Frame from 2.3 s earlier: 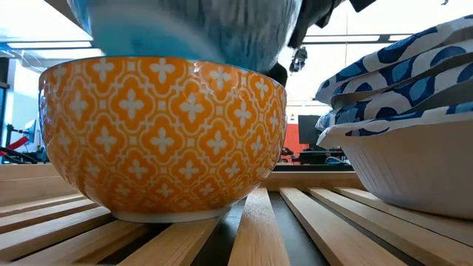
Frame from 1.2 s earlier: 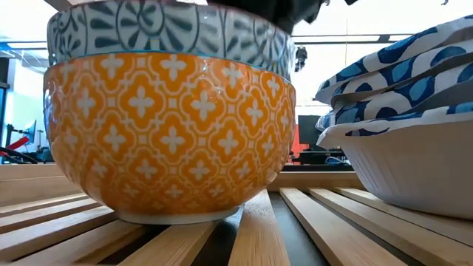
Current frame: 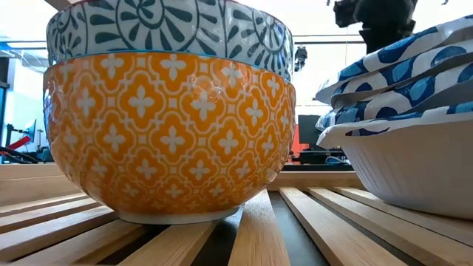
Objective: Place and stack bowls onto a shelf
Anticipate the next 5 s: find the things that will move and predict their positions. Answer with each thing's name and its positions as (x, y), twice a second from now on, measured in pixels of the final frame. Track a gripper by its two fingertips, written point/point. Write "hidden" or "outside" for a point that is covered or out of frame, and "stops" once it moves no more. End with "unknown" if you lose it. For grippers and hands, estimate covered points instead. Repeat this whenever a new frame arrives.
black robot gripper: (370, 74)/(392, 74) (386, 92)/(410, 92) (395, 106)/(419, 106) (395, 113)/(413, 113) (395, 120)/(408, 120) (378, 101)/(386, 102) (318, 83)/(326, 86) (253, 69)/(260, 73) (234, 59)/(242, 63) (227, 50)/(234, 54) (227, 48)/(234, 52)

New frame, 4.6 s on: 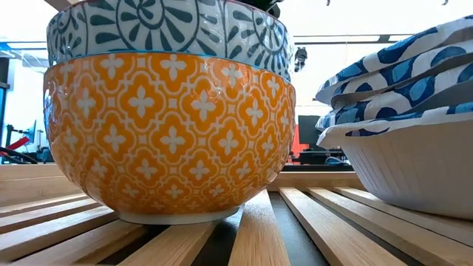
orange patterned bowl: (169, 136) (169, 136) (169, 136) (169, 136) (169, 136) (168, 136) (160, 134) (160, 134) (159, 134) (169, 138) (169, 138)
white and green floral bowl: (169, 75) (169, 75) (169, 75) (169, 75) (169, 75) (167, 74) (161, 69) (161, 69) (160, 80) (169, 92) (169, 92)
navy patterned bowl: hidden hidden hidden hidden hidden (221, 3) (200, 0) (200, 0) (152, 22) (163, 50) (163, 50)
black robot gripper: (225, 48)/(233, 52) (227, 48)/(235, 52) (229, 43)/(236, 47) (235, 32)/(243, 36) (252, 17)/(262, 26) (290, 3)/(304, 27) (316, 0)/(333, 27) (333, 0)/(356, 22) (334, 0)/(358, 22) (355, 0)/(373, 31) (401, 11)/(415, 37)

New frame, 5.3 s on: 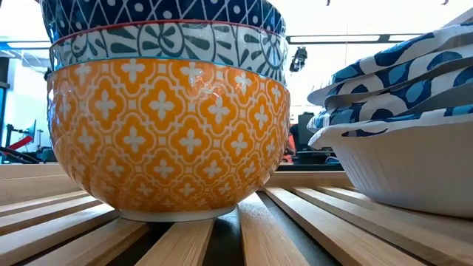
red patterned bowl: hidden hidden hidden hidden hidden hidden hidden (316, 44) (295, 35) (278, 24) (273, 20)
black robot gripper: outside outside outside outside outside outside (392, 70)/(399, 74) (354, 54)/(361, 59) (312, 30)/(319, 36) (296, 16)/(303, 21) (289, 11)/(296, 16)

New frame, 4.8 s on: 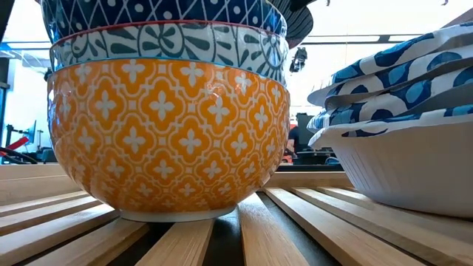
orange patterned bowl: (169, 138) (169, 138) (169, 138) (169, 138) (169, 138) (169, 138) (167, 138) (161, 137) (153, 137) stops
white and green floral bowl: (169, 92) (169, 92) (169, 92) (169, 92) (169, 92) (169, 92) (168, 86) (163, 84) (155, 88) stops
navy patterned bowl: (163, 50) (163, 50) (163, 50) (163, 50) (163, 50) (163, 50) (157, 40) (150, 36) (142, 41) stops
red patterned bowl: (275, 19) (272, 21) (291, 27) (282, 47) hidden hidden hidden hidden hidden hidden hidden
black robot gripper: (290, 9)/(298, 15) (287, 13)/(294, 19) (283, 16)/(292, 20) outside outside outside outside outside outside outside outside

